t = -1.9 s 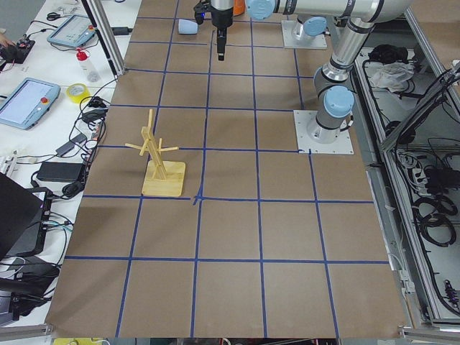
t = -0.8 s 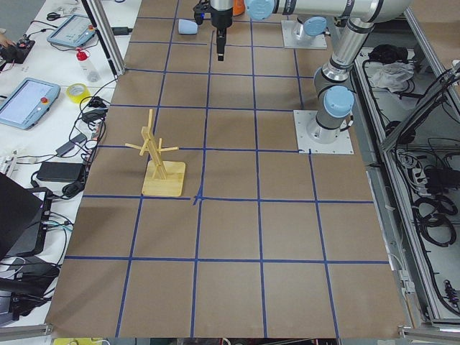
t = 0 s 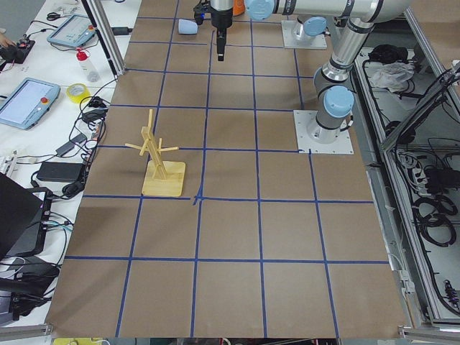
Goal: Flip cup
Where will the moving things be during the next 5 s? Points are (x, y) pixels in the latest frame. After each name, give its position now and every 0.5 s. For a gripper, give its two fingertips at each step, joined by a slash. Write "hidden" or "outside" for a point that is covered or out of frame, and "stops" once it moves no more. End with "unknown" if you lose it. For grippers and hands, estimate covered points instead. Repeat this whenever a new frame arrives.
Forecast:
light blue cup: (188, 27) (188, 27) (188, 27) (188, 27) (188, 27) (188, 27) (187, 27) (185, 26) (185, 31) (187, 49) (189, 66)
left gripper: outside outside outside outside (189, 30)/(189, 23) (188, 31)/(188, 24) (187, 32)/(187, 25) (184, 33)/(184, 25) (182, 37)/(184, 30) (183, 50)/(190, 47) (183, 64)/(197, 64)

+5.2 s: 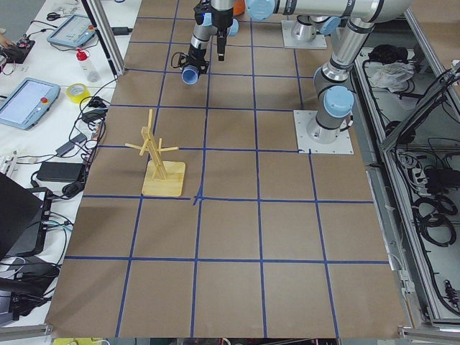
light blue cup: (190, 74) (194, 79) stops
left gripper: (183, 70)/(200, 72) (186, 75)/(203, 76) (188, 79)/(206, 80) (188, 80)/(206, 80) outside outside outside outside outside outside outside
right gripper: (221, 60)/(221, 56) (221, 60)/(221, 56) (221, 60)/(221, 56) (220, 61)/(221, 56) (217, 61)/(218, 56) (214, 62)/(215, 57) (211, 67)/(212, 62) (209, 78)/(209, 72) (208, 88)/(206, 81) (203, 88)/(202, 81) (199, 87)/(199, 81)

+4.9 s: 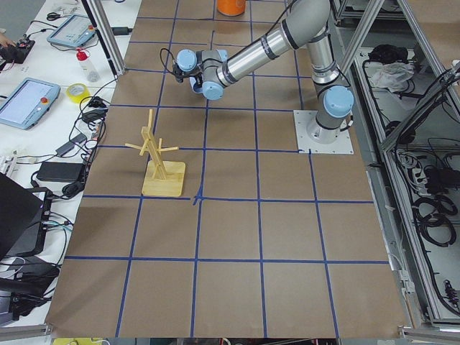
light blue cup: (197, 82) (195, 78) (194, 75) (189, 82) (184, 92) (176, 100) (176, 108) (177, 115) stops
right gripper: (199, 87)/(199, 81) (197, 83)/(197, 78) (196, 79)/(195, 74) (190, 84)/(190, 79) (184, 90)/(184, 85) (176, 98)/(176, 93) (175, 106)/(176, 100) (176, 114)/(177, 108) (180, 106)/(181, 101) (185, 88)/(186, 83) (190, 69)/(192, 65)

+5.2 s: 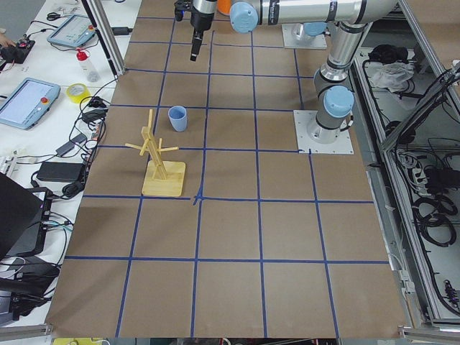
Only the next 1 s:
right gripper: (193, 61)/(194, 57) (203, 58)/(204, 54) (213, 56)/(213, 52)

